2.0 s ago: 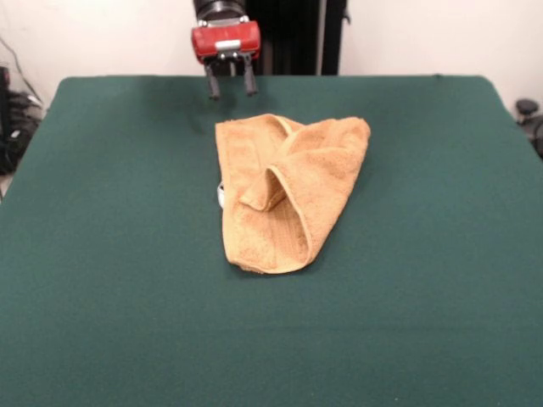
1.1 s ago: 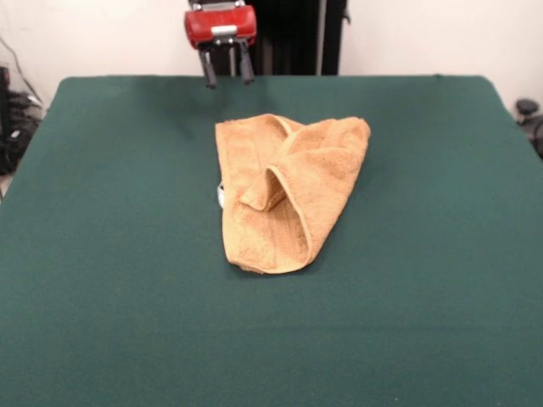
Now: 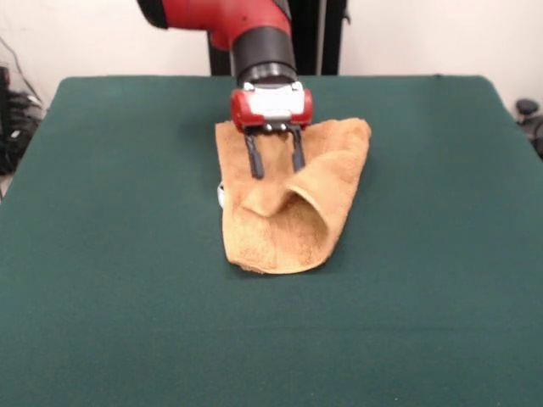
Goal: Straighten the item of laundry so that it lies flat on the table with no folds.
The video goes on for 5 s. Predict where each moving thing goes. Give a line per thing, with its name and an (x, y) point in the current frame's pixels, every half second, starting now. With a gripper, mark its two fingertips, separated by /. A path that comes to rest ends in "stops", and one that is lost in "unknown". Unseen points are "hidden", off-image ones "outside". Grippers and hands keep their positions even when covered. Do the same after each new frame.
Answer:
orange towel: (288, 189) (296, 195) (306, 197) (310, 201) stops
gripper: (302, 171)/(271, 173) (337, 202)/(307, 208) (372, 207)/(345, 221) (388, 213)/(362, 233) (411, 226)/(383, 247) (419, 234)/(391, 255) (430, 242)/(401, 263) (426, 238)/(397, 259) (399, 239)/(370, 259) (362, 221)/(333, 239) (321, 211)/(292, 228)

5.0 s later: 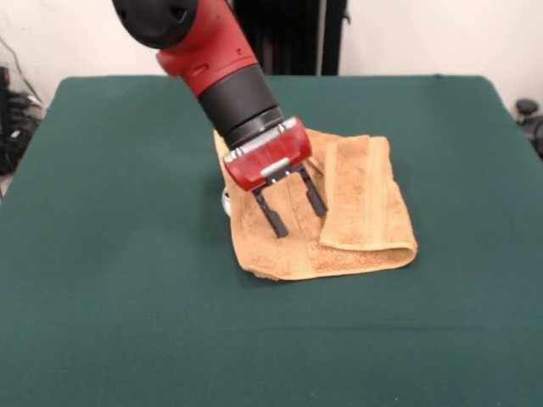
orange towel: (311, 203) (312, 203) (316, 206) (319, 206) (321, 205) (333, 203) (341, 200) (345, 200) stops
gripper: (321, 211)/(292, 228) (322, 214)/(294, 231) (331, 220)/(303, 238) (337, 220)/(310, 239) (352, 215)/(325, 234) (392, 209)/(365, 229) (407, 203)/(382, 223) (425, 193)/(399, 214) (441, 162)/(417, 185) (448, 155)/(425, 178) (421, 217)/(393, 233)

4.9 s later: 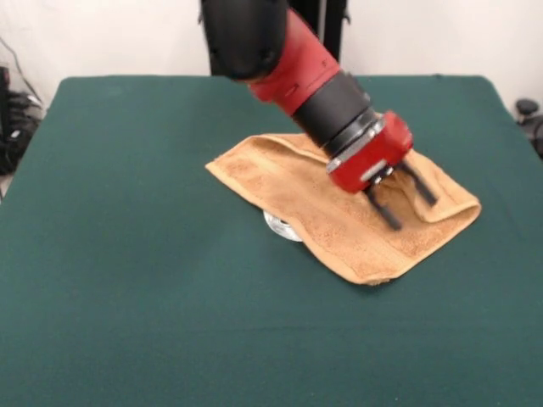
gripper: (438, 195)/(412, 213) (406, 250)/(373, 262) (394, 240)/(364, 255) (372, 230)/(343, 247) (370, 218)/(342, 236) (389, 189)/(364, 211) (408, 180)/(383, 204) (427, 173)/(403, 197) (436, 180)/(410, 204) (414, 228)/(382, 244) (405, 234)/(371, 248)

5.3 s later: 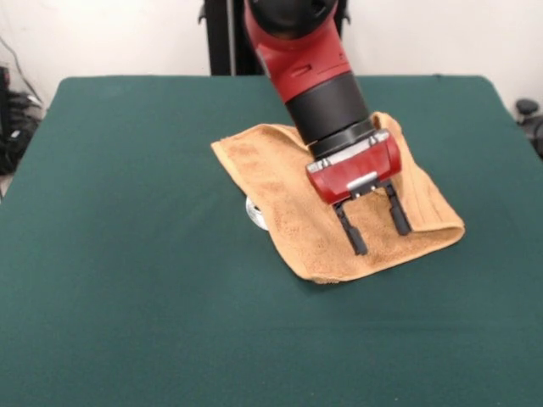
gripper: (404, 231)/(371, 246) (437, 194)/(407, 214) (472, 157)/(443, 181) (478, 155)/(449, 180) (475, 169)/(445, 192) (429, 206)/(397, 221) (430, 201)/(401, 219) (468, 172)/(443, 197) (481, 169)/(457, 194) (423, 207)/(390, 224) (364, 211)/(329, 224)

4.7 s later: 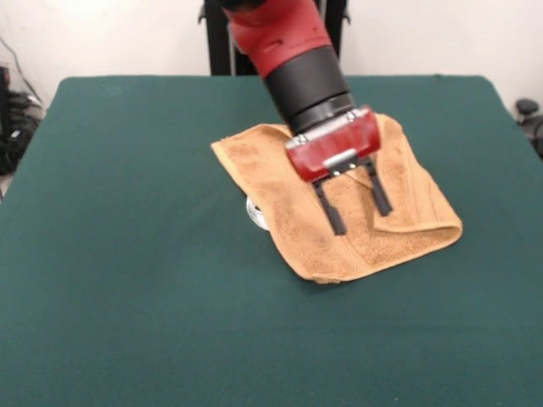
gripper: (386, 211)/(352, 226) (358, 204)/(324, 219) (362, 167)/(335, 187) (383, 150)/(358, 172) (400, 151)/(375, 174) (407, 166)/(382, 187) (412, 173)/(387, 194) (417, 177)/(392, 198) (422, 187)/(401, 203) (413, 196)/(413, 196) (436, 194)/(436, 194)

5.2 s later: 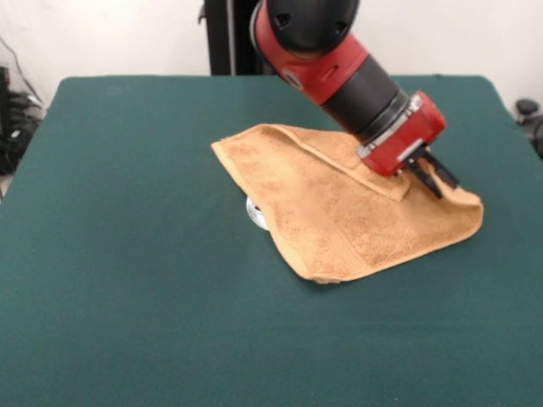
orange towel: (346, 195) (354, 194) (363, 193) (366, 192) (366, 192) (366, 192) stops
gripper: (452, 188)/(452, 188) (478, 170)/(478, 170) (499, 157)/(471, 179) (497, 158)/(470, 180) (466, 179)/(436, 195) (375, 207)/(344, 215) (355, 183)/(327, 195) (374, 162)/(349, 174) stops

